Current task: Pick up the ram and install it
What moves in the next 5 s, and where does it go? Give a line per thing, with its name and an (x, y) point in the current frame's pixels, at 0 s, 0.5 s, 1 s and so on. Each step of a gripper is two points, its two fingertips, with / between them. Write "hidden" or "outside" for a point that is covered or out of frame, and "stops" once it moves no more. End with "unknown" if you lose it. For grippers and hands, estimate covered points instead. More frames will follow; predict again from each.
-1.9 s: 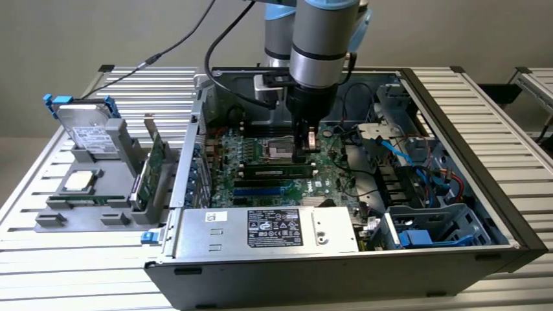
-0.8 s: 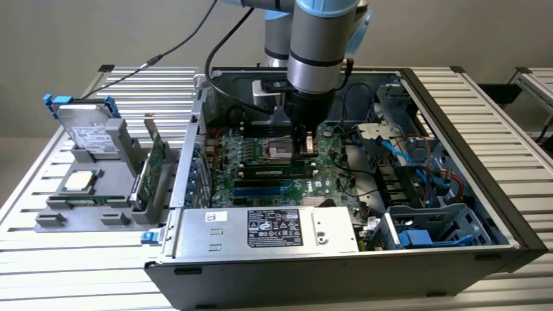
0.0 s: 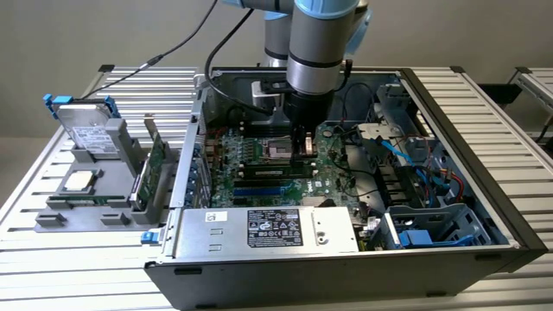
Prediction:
gripper: (296, 165)/(296, 165) (296, 166)/(296, 166) (295, 167)/(295, 167) (295, 168)/(295, 168) (295, 165)/(295, 165) (292, 163)/(292, 163) (284, 163)/(284, 163) (276, 163)/(276, 163) (268, 164)/(268, 164) stops

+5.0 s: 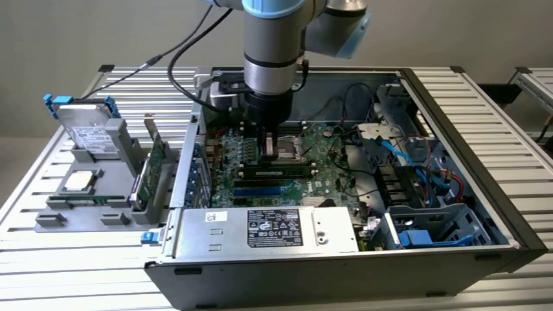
gripper: (264, 166)/(264, 166) (263, 167)/(263, 167) (263, 168)/(263, 168) (263, 165)/(263, 165) (267, 163)/(267, 163) (273, 161)/(273, 162) (280, 160)/(280, 160) stops

